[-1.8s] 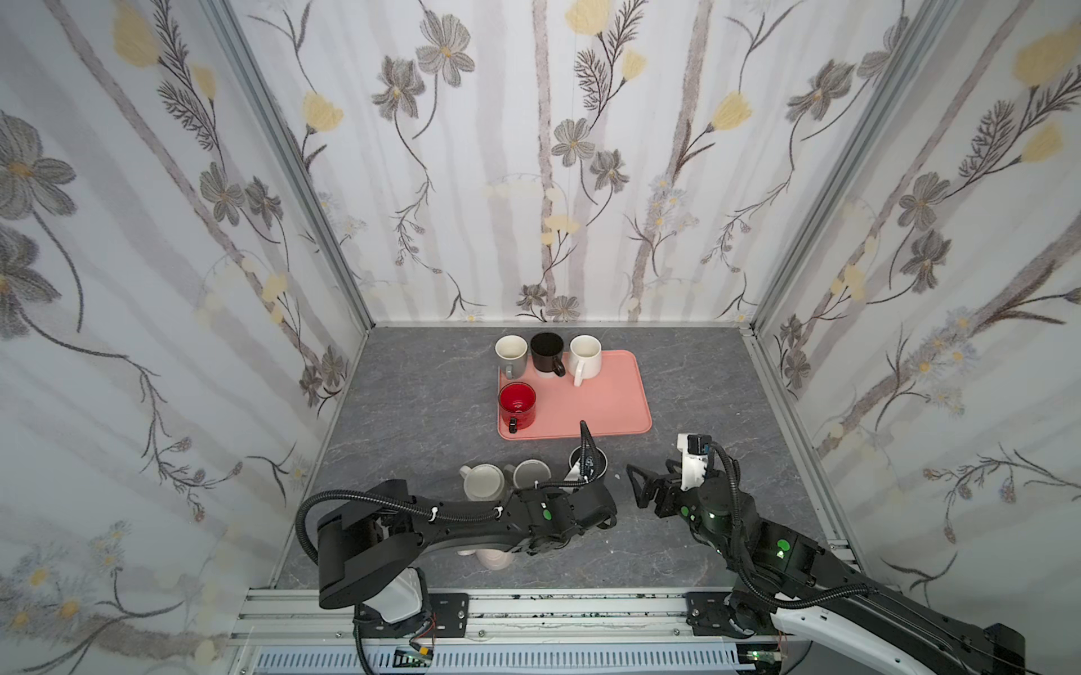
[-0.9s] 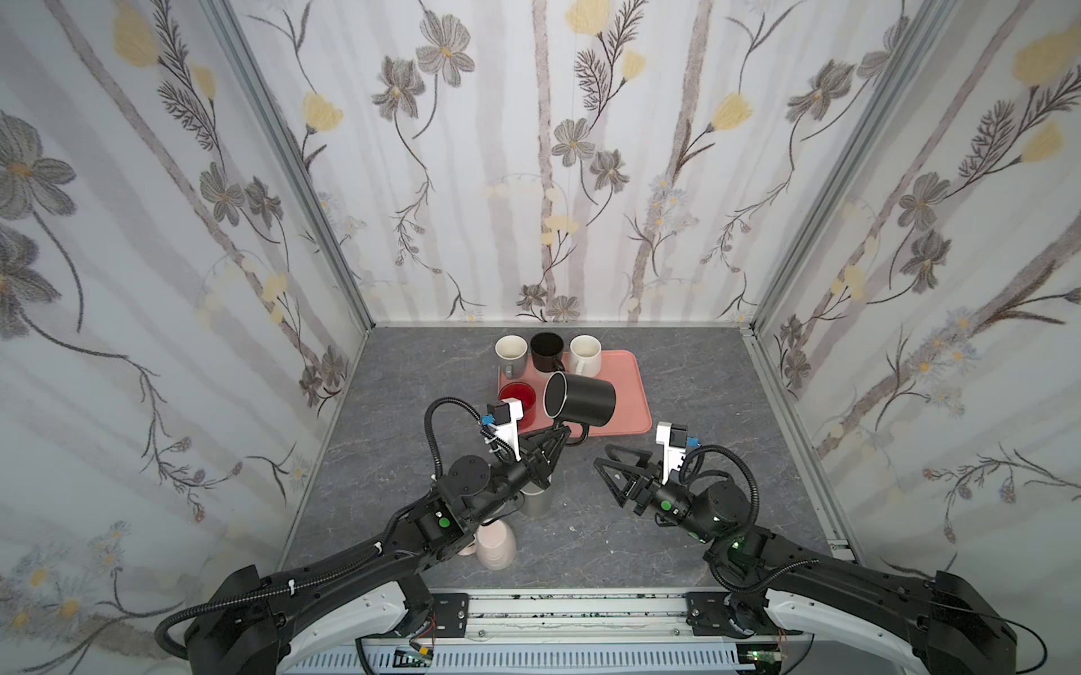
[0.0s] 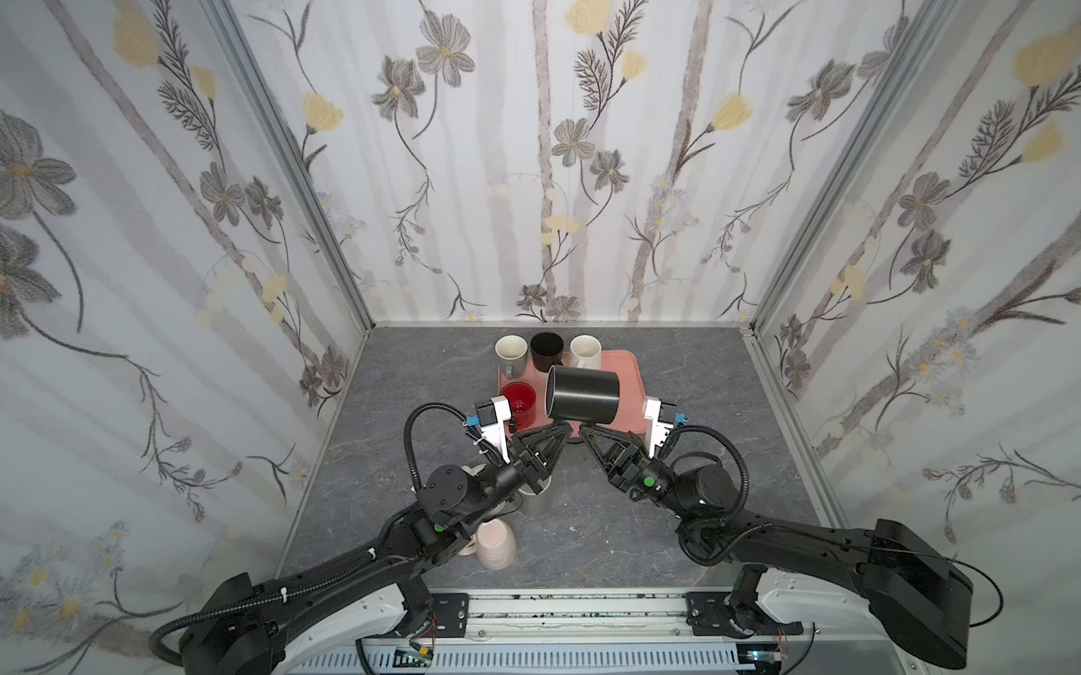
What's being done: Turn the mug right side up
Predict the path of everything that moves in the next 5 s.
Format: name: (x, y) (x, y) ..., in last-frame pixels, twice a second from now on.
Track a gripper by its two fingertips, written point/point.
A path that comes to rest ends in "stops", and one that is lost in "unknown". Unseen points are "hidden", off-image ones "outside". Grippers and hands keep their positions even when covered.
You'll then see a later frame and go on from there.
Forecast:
black mug: (583, 397) (638, 370) (632, 368) (623, 366) (620, 356) stops
gray mug: (532, 486) (532, 486) (532, 486) (532, 486) (532, 486) (532, 486) (532, 486) (532, 486) (533, 486) (553, 485) (580, 483)
robot's left gripper: (564, 422)/(567, 424) (523, 413)/(548, 429) (503, 422)/(532, 435) (490, 426)/(519, 439) (489, 428)/(518, 440) (489, 429)/(519, 441) (486, 435)/(521, 441) (499, 471)/(534, 469) (508, 484)/(539, 480) (546, 487)/(575, 487) (529, 460)/(560, 460)
robot's right gripper: (581, 429)/(581, 428) (639, 397)/(642, 397) (644, 377)/(648, 377) (631, 376)/(635, 376) (626, 369)/(629, 369) (620, 362)/(644, 359) (584, 412)/(621, 403) (605, 442)/(643, 435) (623, 437)/(661, 435) (627, 434)/(664, 433) (619, 438)/(655, 435)

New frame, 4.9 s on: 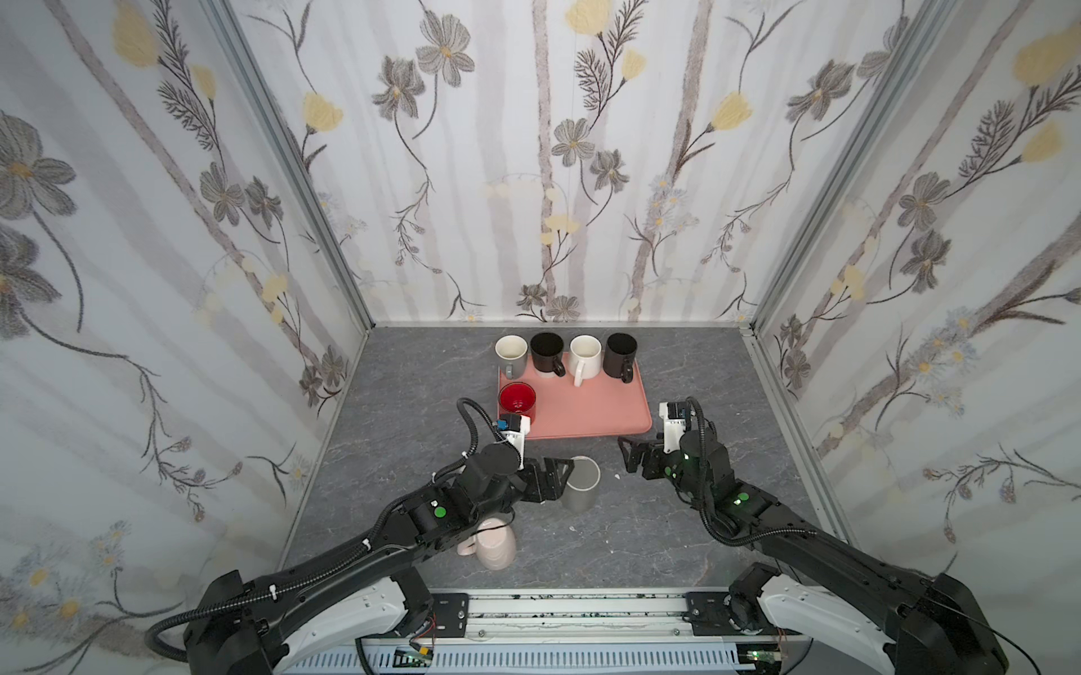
gray mug: (579, 483) (581, 484) (583, 486) (585, 487) (588, 486) (591, 485) (587, 477) (586, 470) (568, 434) (549, 394) (550, 391)
robot's left gripper: (540, 462)/(573, 465) (523, 461)/(548, 462) (539, 479)/(559, 484) (551, 498)/(572, 507) (552, 490)/(571, 501) (569, 495)/(576, 500) (568, 493)/(576, 499) (572, 492)/(575, 494) (558, 446)/(561, 447) (540, 420)/(542, 421) (542, 419)/(544, 420)
robot's right gripper: (621, 439)/(656, 436) (620, 437)/(655, 433) (621, 437)/(656, 434) (619, 439)/(654, 436) (618, 440)/(653, 437) (618, 439)/(653, 436) (619, 438)/(653, 435) (618, 440)/(652, 436) (629, 431)/(656, 426) (592, 446)/(600, 430) (567, 436)/(563, 418)

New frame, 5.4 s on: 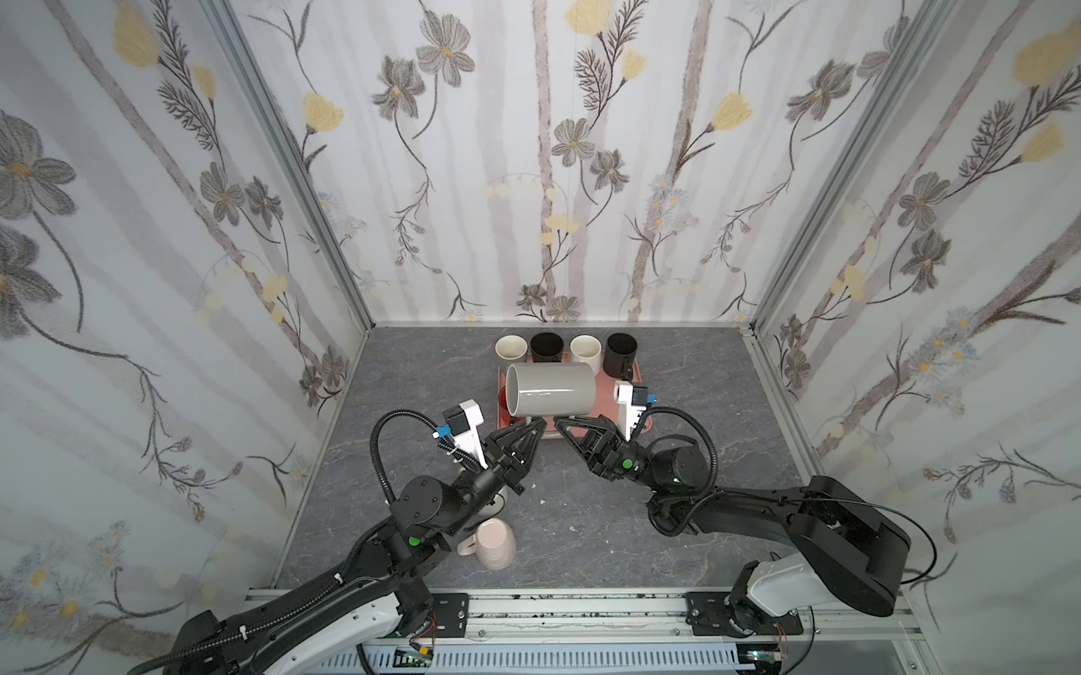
pale pink mug: (493, 543) (493, 543) (493, 543) (493, 543) (493, 543) (493, 543) (493, 543) (496, 545) (513, 551) (527, 552) (530, 539)
robot's left gripper: (540, 419)/(541, 420) (499, 415)/(527, 429) (467, 438)/(497, 444) (461, 446)/(492, 450) (459, 446)/(490, 449) (459, 447)/(490, 450) (451, 454)/(483, 450) (473, 510)/(499, 499) (502, 534)/(527, 525) (493, 501)/(525, 491) (479, 492)/(514, 484)
robot's right gripper: (555, 422)/(555, 422) (569, 407)/(569, 406) (582, 399)/(585, 398) (578, 415)/(580, 414) (570, 420)/(573, 419) (561, 417)/(581, 407) (527, 470)/(559, 442) (548, 465)/(584, 442) (558, 464)/(593, 444) (540, 537)/(564, 500) (521, 557)/(547, 515)

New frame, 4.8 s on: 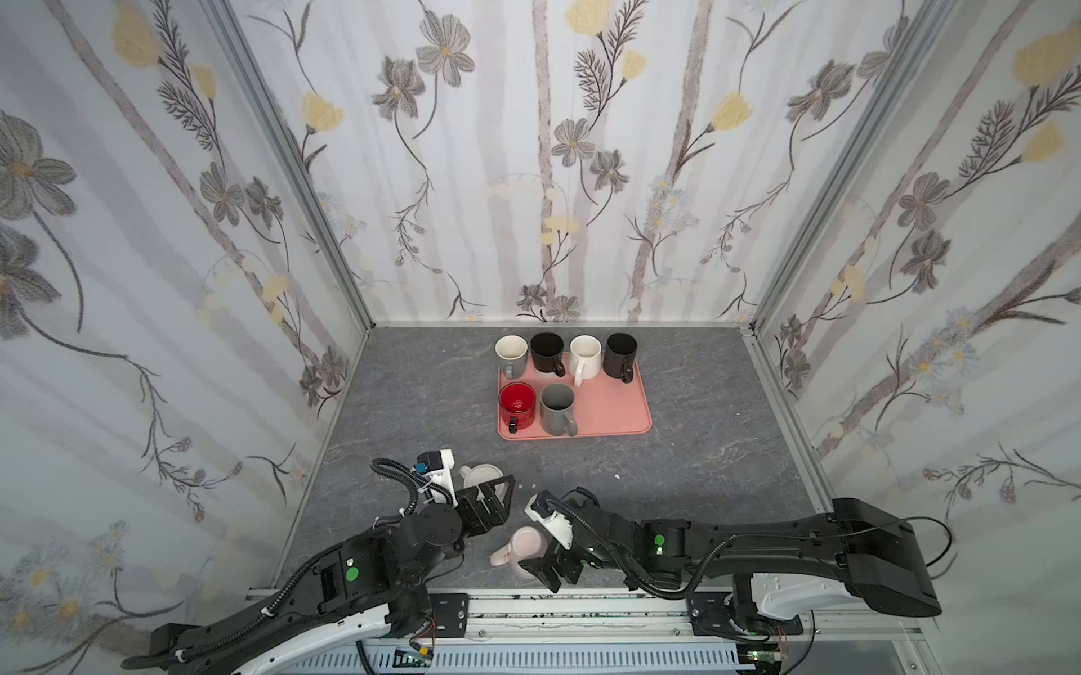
pale pink mug: (527, 550) (535, 523) (544, 501) (547, 492) (550, 490) (551, 488) (550, 484) (553, 481) (558, 465) (556, 440) (554, 414)
robot's left gripper: (481, 491)/(515, 482) (486, 497)/(524, 493) (510, 509)/(538, 513) (521, 499)/(541, 506) (535, 499)/(547, 504) (533, 499)/(544, 504) (535, 498)/(542, 501) (539, 499)/(542, 501) (548, 478)/(551, 480) (536, 438)/(540, 439) (545, 431)/(547, 432)
robot's right gripper: (522, 563)/(546, 519) (534, 532)/(563, 499) (565, 499)/(597, 478) (574, 486)/(607, 468) (576, 484)/(608, 466) (576, 483)/(609, 465) (577, 484)/(609, 467) (578, 482)/(610, 465) (587, 474)/(617, 459) (585, 468)/(604, 452) (571, 465)/(574, 451)

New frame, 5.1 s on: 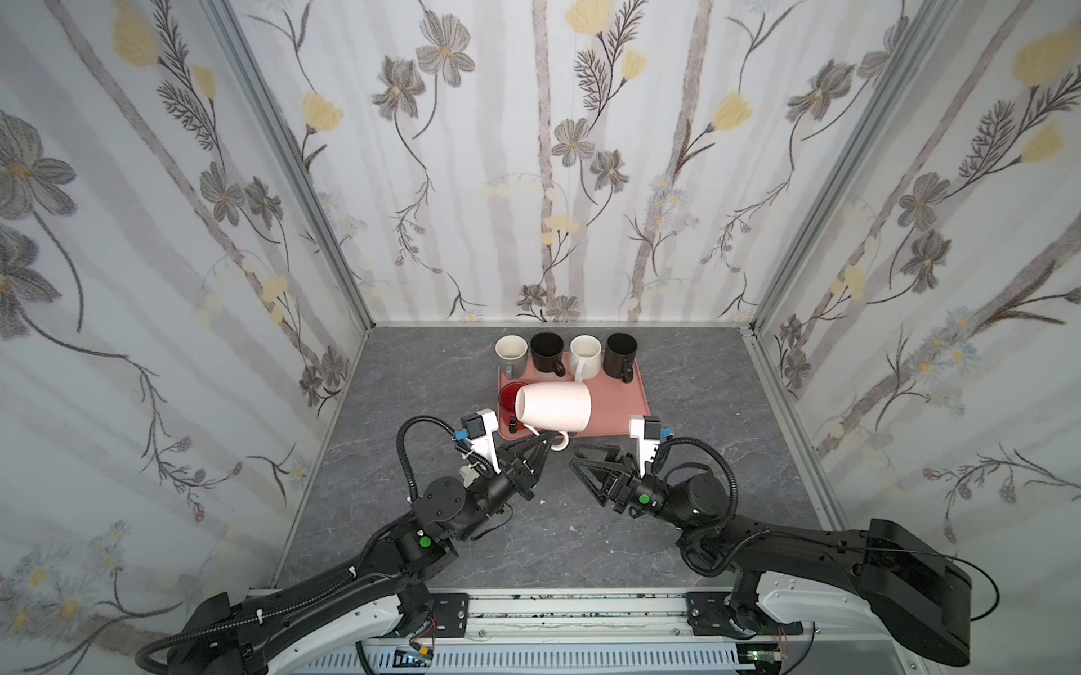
pale pink mug: (554, 408) (564, 413) (573, 415) (603, 401) (615, 397) (598, 401) stops
wide white mug: (485, 488) (485, 488) (485, 488) (485, 488) (485, 488) (485, 488) (485, 488) (485, 488) (488, 486) (506, 479) (513, 477)
robot's left gripper: (548, 432)/(550, 433) (558, 437)/(559, 438) (542, 428)/(559, 440) (497, 434)/(521, 440) (472, 447)/(500, 448) (466, 448)/(495, 449) (465, 449)/(494, 449) (460, 450)/(495, 444) (454, 489)/(492, 473) (488, 490)/(513, 483) (489, 475)/(521, 467)
robot's right gripper: (570, 463)/(572, 449) (566, 450)/(565, 445) (576, 447)/(577, 446) (618, 427)/(620, 427) (623, 419)/(626, 418) (606, 421)/(608, 420) (600, 421)/(610, 418) (584, 423)/(609, 414) (573, 453)/(598, 442) (576, 457)/(600, 446) (538, 475)/(568, 454)

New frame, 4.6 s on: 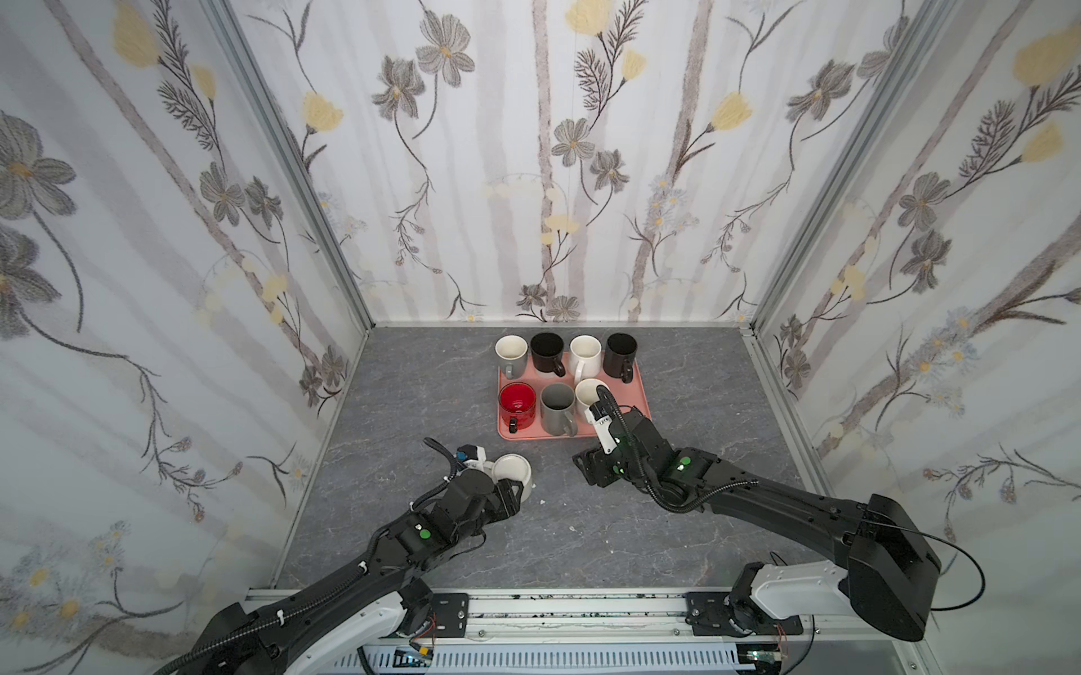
wide white mug: (510, 478) (514, 477) (520, 477) (535, 484) (549, 491) (568, 482) (578, 468) (579, 465) (579, 464) (575, 461) (559, 447)
robot's left gripper: (499, 491)/(522, 485) (479, 477)/(514, 466) (462, 483)/(497, 470) (462, 486)/(498, 474) (481, 486)/(518, 479) (499, 483)/(533, 481) (536, 481)/(560, 489) (554, 479)/(572, 487) (562, 479)/(573, 485) (564, 482)/(566, 483) (552, 468)/(555, 469)
robot's right gripper: (575, 459)/(600, 447) (524, 477)/(554, 456) (498, 480)/(531, 457) (508, 482)/(534, 461) (536, 498)/(559, 474) (563, 506)/(595, 482) (588, 484)/(623, 470) (596, 477)/(632, 466) (600, 476)/(636, 466) (601, 475)/(637, 465) (601, 460)/(635, 451)

